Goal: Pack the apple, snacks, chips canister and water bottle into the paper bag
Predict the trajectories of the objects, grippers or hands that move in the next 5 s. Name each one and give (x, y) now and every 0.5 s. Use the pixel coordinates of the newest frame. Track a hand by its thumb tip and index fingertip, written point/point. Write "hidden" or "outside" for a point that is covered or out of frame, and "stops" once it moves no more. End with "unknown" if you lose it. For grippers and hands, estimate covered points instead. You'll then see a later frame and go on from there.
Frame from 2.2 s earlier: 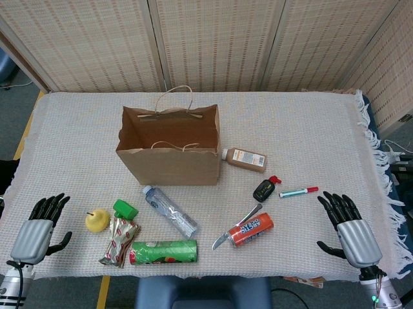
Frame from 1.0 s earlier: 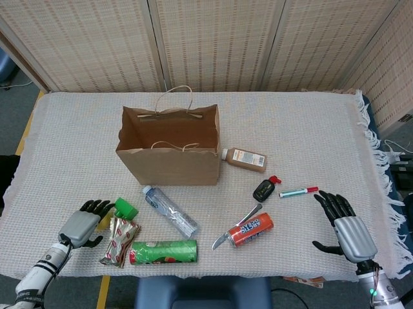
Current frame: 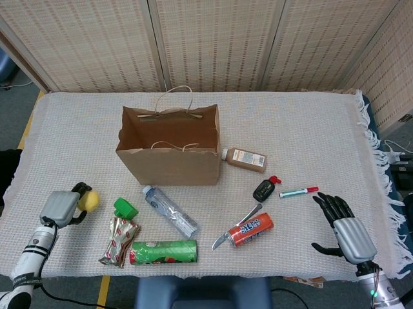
yellow apple: (88, 201) (39, 151) (78, 110) (143, 122) hidden hidden hidden hidden hidden hidden hidden
left robot hand: (85, 212)/(91, 189) (47, 162)/(32, 142) (84, 125)/(73, 97) (144, 136)/(144, 108) (147, 139)/(146, 104) (89, 137)/(90, 116) (76, 173)/(77, 140) (92, 212)/(100, 179) (111, 238)/(127, 210) (123, 224)/(140, 196) (103, 233)/(115, 201)

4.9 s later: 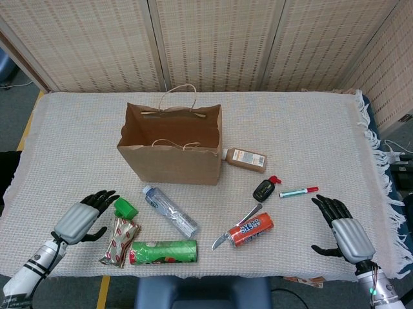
foil snack packet: (119, 242) (119, 242) (119, 242) (123, 241) (123, 241) (123, 234) (114, 217) (85, 187) (101, 152) (150, 126) (182, 132)
green plastic block: (126, 209) (126, 209) (126, 209) (126, 209) (125, 208) (123, 203) (119, 195) (117, 191) (117, 191) (117, 191) hidden
left robot hand: (105, 228)/(119, 196) (93, 255)/(102, 221) (97, 268)/(108, 236) (106, 268)/(117, 236) (112, 265)/(123, 232) (114, 254)/(124, 225) (106, 235)/(114, 210) (81, 207)/(80, 181) (95, 173)/(95, 145) (139, 145)/(148, 117) (169, 142)/(179, 118)

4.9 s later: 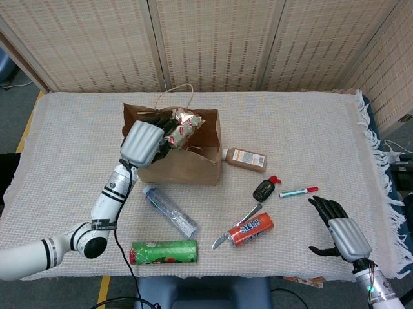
foil snack packet: (181, 129) (186, 143) stops
green plastic block: hidden (117, 191) (117, 191) (117, 191) (118, 192) hidden (116, 189) (80, 162) (86, 134) (142, 127) (176, 129)
left robot hand: (168, 143)/(179, 122) (174, 138)/(181, 101) (99, 143)/(103, 121) (88, 200)/(95, 167) (112, 211)/(129, 183) (125, 207)/(143, 182) (116, 198)/(124, 183) (88, 169)/(89, 152) (95, 139)/(93, 121) (150, 135)/(150, 113) (182, 142)/(185, 114)

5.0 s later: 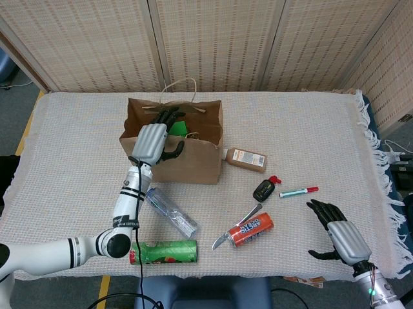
green plastic block: (176, 129) (165, 147) stops
green chips canister: (163, 252) (163, 252) (163, 252) (163, 252) (163, 252) (163, 252) (163, 252) (159, 250) (154, 234) (119, 192) (103, 137)
clear water bottle: (171, 212) (171, 212) (171, 212) (171, 212) (171, 212) (171, 212) (171, 212) (171, 212) (167, 200) (166, 203) (166, 203)
left robot hand: (182, 142)/(185, 114) (156, 138)/(161, 126) (81, 158)/(86, 156) (85, 236)/(101, 214) (101, 279)/(117, 246) (127, 279)/(145, 246) (146, 271)/(165, 241) (137, 264)/(158, 235) (136, 248)/(151, 222) (110, 214)/(112, 184) (98, 162)/(88, 131)

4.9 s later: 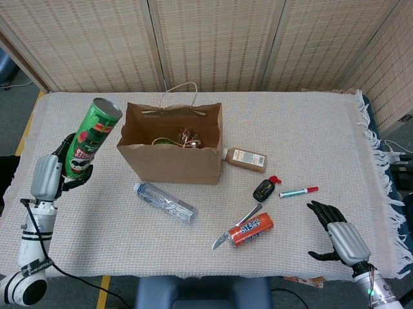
green chips canister: (92, 138) (150, 131) (166, 132) (173, 140) (178, 132) (176, 131) (174, 134) (177, 140) (181, 143) (185, 144) (188, 144)
left robot hand: (91, 166)/(76, 134) (124, 146)/(137, 117) (142, 142)/(157, 117) (149, 140)/(165, 110) (149, 130)/(168, 95) (154, 130)/(171, 95) (159, 134)/(175, 101) (163, 139)/(180, 108) (165, 140)/(182, 109) (169, 142)/(187, 111) (178, 144)/(197, 116)

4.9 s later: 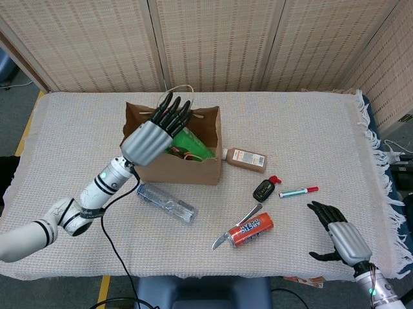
green chips canister: (187, 144) (193, 147) (194, 141) (197, 137) (194, 137) (197, 143) (202, 159) (206, 162) stops
left robot hand: (174, 142)/(192, 111) (194, 151)/(215, 136) (191, 139)/(210, 114) (192, 130)/(209, 100) (191, 132)/(209, 104) (196, 140)/(214, 115) (201, 141)/(219, 115) (174, 130)/(188, 98) (122, 128)/(130, 94) (92, 168)/(97, 134) (117, 217)/(135, 194)

